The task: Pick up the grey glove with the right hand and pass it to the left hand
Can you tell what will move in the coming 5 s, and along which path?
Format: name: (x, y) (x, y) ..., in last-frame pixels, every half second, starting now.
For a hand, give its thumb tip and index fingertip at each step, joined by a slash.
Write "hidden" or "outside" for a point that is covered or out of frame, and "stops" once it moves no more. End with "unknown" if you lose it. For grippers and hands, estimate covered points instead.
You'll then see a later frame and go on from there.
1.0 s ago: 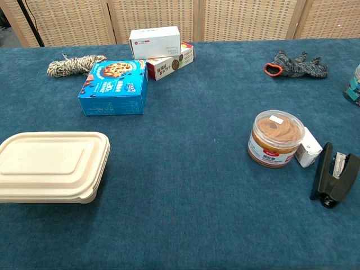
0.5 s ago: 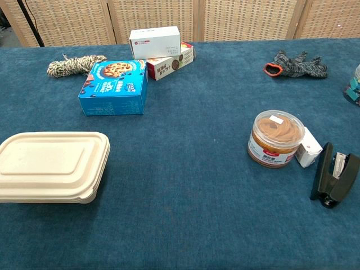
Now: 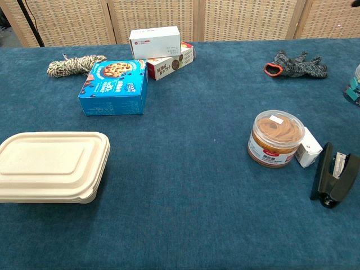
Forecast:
grey knit glove with orange cuff: (296, 66) (296, 66) (296, 66) (295, 66) (286, 77) (275, 88) (273, 91) (273, 91) (273, 91) (280, 94) (280, 93)
right robot hand: (359, 34)/(352, 6) (310, 56)/(289, 34) (292, 65)/(279, 47) (291, 79)/(276, 66) (285, 90)/(267, 86) (271, 99)/(239, 79) (275, 96)/(233, 58) (284, 103)/(239, 75) (287, 102)/(249, 81) (288, 100)/(265, 90) (278, 96)/(261, 86)

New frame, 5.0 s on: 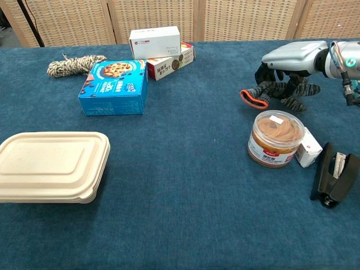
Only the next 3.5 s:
grey knit glove with orange cuff: (280, 93) (262, 88) (229, 86) (206, 89) (199, 90) (196, 89) (201, 84) (198, 85)
left robot hand: outside (0, 118)/(12, 46) (34, 121)/(94, 44) (66, 133)/(134, 63) (83, 136)/(151, 69) (91, 140)/(159, 72) (90, 139)/(156, 72) (100, 141)/(164, 73)
right robot hand: (278, 96)/(261, 86) (256, 89)/(242, 79) (218, 86)/(208, 72) (195, 90)/(187, 75) (188, 91)/(182, 75) (185, 90)/(179, 74) (189, 84)/(183, 69) (185, 85)/(179, 69)

